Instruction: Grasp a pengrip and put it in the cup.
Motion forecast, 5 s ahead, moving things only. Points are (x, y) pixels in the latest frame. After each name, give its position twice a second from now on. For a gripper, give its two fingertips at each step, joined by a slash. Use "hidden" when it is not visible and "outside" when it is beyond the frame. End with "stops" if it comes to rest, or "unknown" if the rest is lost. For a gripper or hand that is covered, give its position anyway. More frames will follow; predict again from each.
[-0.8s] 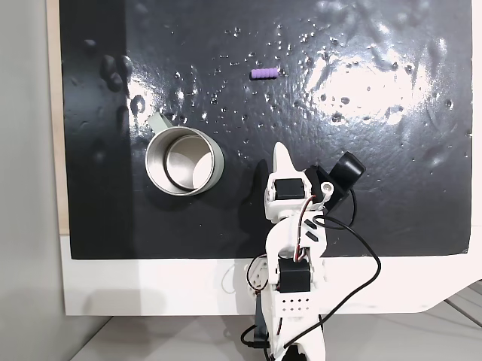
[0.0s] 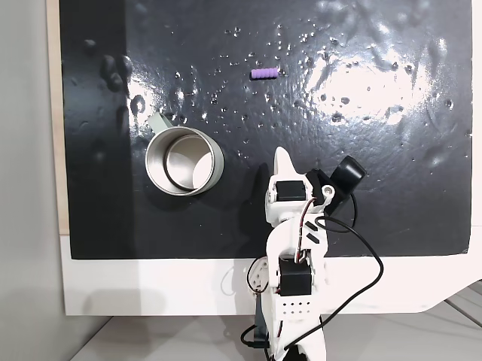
gripper: (284, 150)/(284, 150) (278, 133)/(282, 112) (279, 94)/(283, 69) (274, 86)/(278, 53) (270, 86)/(274, 51) (265, 93)/(267, 68) (266, 91)/(266, 90) (271, 67)/(271, 65) (253, 95)/(253, 94) (180, 151)/(179, 150) (173, 160)/(142, 131)

